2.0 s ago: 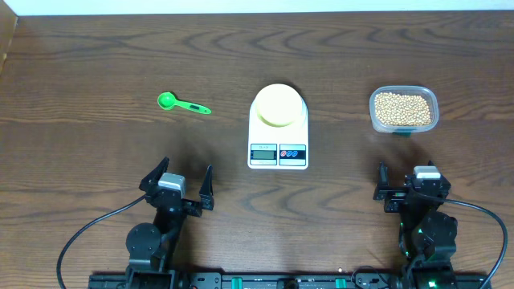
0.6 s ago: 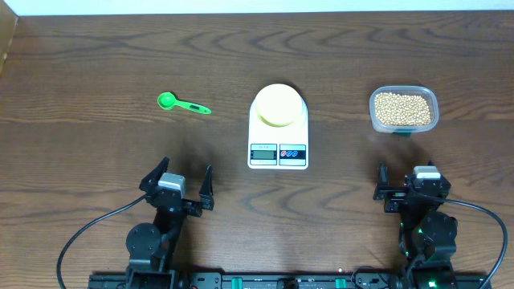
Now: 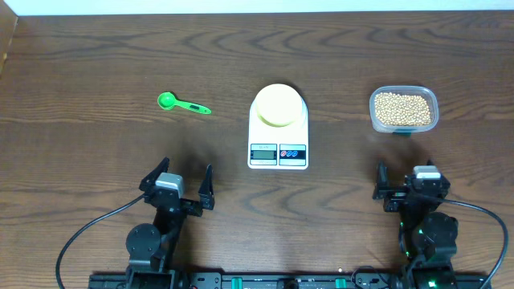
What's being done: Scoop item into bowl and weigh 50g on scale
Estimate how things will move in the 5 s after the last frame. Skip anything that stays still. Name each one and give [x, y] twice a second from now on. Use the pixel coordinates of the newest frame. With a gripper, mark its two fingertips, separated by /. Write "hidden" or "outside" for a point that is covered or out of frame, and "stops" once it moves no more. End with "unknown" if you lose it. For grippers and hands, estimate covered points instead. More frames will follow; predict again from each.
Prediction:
green measuring scoop: [182, 104] [182, 104] [182, 104] [182, 104] [182, 104] [182, 104] [182, 104] [180, 103] [177, 101] [182, 98] [223, 87]
robot's left gripper: [168, 158]/[209, 167] [107, 117]/[170, 128] [133, 85]/[180, 90] [131, 90]/[170, 87] [128, 104]/[161, 97] [132, 104]/[164, 98] [134, 105]/[165, 100] [140, 100]/[158, 98] [147, 100]/[151, 99] [158, 97]/[159, 97] [197, 60]/[198, 60]
robot's right gripper: [381, 162]/[425, 162] [418, 129]/[485, 120] [363, 81]/[408, 70] [320, 89]/[344, 84] [315, 90]/[338, 84] [316, 91]/[338, 89] [316, 96]/[339, 95] [316, 97]/[339, 96] [316, 96]/[340, 96] [317, 96]/[341, 96] [316, 89]/[339, 84]

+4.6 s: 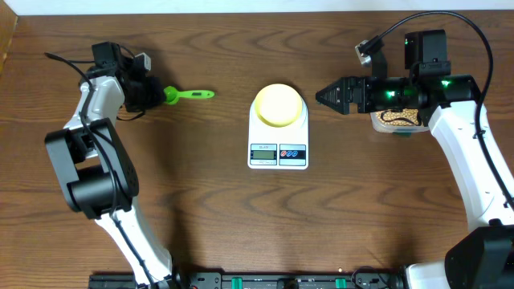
green measuring scoop: [186, 95] [233, 86] [279, 76] [303, 76] [318, 76] [319, 71] [319, 71] [320, 74] [321, 73] [359, 80] [392, 92]
robot's left gripper: [163, 95]/[164, 94] [217, 59]/[218, 58] [257, 70]/[259, 70] [266, 63]/[268, 63] [288, 68]/[289, 68] [290, 61]/[291, 62] [289, 62]/[291, 62] [291, 64]/[292, 64] [286, 63]/[297, 65] [274, 83]/[290, 87] [287, 133]/[302, 142]
robot's right gripper: [317, 96]/[342, 95] [314, 87]/[337, 81] [316, 85]/[339, 71] [316, 87]/[339, 74] [321, 83]/[335, 77] [322, 83]/[335, 78] [325, 82]/[334, 78] [329, 80]/[329, 80] [333, 78]/[333, 78] [365, 85]/[365, 85] [398, 98]/[398, 98]

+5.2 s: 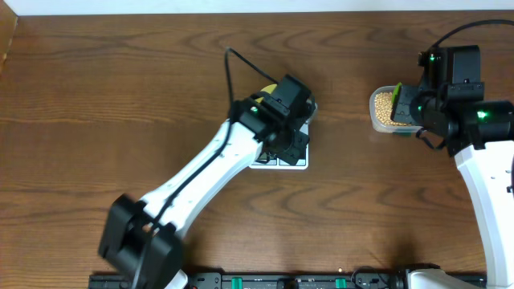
robot's left gripper: [287, 143]/[301, 151] [288, 148]/[305, 158] [288, 156]/[304, 166] [284, 155]/[302, 166] [285, 152]/[304, 164] [285, 150]/[306, 164] [285, 151]/[306, 164] [289, 151]/[310, 165] [286, 156]/[307, 170] [278, 139]/[304, 154] [251, 129]/[288, 147]
robot's right gripper: [406, 102]/[406, 102] [412, 107]/[412, 107] [412, 107]/[412, 107] [412, 107]/[412, 107] [412, 108]/[412, 108] [412, 108]/[412, 108] [412, 108]/[412, 108] [414, 108]/[414, 108] [414, 108]/[414, 108] [414, 108]/[414, 108] [419, 110]/[419, 110]

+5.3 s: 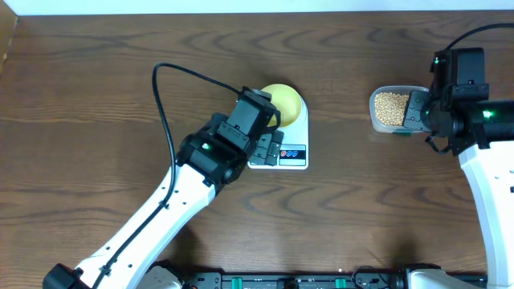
robot's left gripper: [232, 124]/[273, 138] [228, 130]/[270, 144] [216, 133]/[261, 148] [216, 133]/[261, 148] [216, 133]/[261, 148] [216, 133]/[261, 148] [216, 133]/[261, 148] [217, 130]/[262, 146] [245, 140]/[282, 155] [269, 155]/[299, 174] [280, 149]/[307, 170]
robot's right gripper: [423, 111]/[423, 111] [428, 115]/[428, 115] [445, 118]/[445, 118] [435, 114]/[435, 114] [429, 112]/[429, 112] [425, 112]/[425, 112] [421, 111]/[421, 111] [421, 111]/[421, 111] [421, 108]/[421, 108] stops

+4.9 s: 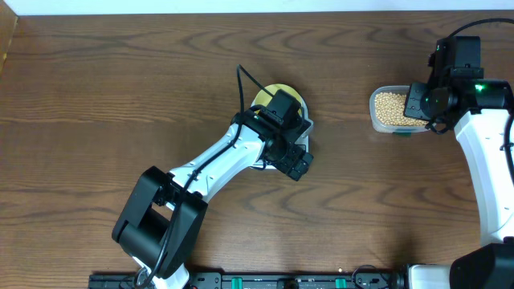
robot's left gripper: [279, 150]/[306, 170] [282, 150]/[309, 170] [287, 151]/[313, 172] [286, 153]/[312, 174] [288, 151]/[313, 173] [288, 153]/[313, 174] [269, 135]/[299, 160] [252, 136]/[285, 162] [237, 126]/[275, 149] [232, 124]/[272, 148] [232, 126]/[272, 149]

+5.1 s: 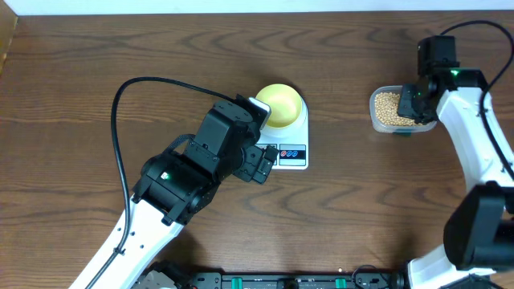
green measuring scoop: hidden hidden [413, 116] [414, 117] [415, 119] [417, 118] [418, 109] [412, 97] [390, 87] [338, 90] [303, 96]
robot's right gripper: [418, 111]/[418, 111] [404, 119]/[404, 119] [411, 121]/[411, 121] [405, 123]/[405, 123] [411, 124]/[411, 124] [418, 122]/[418, 122] [426, 114]/[426, 114] [424, 105]/[424, 105] [401, 94]/[401, 94] [341, 92]/[341, 92] [308, 102]/[308, 102]

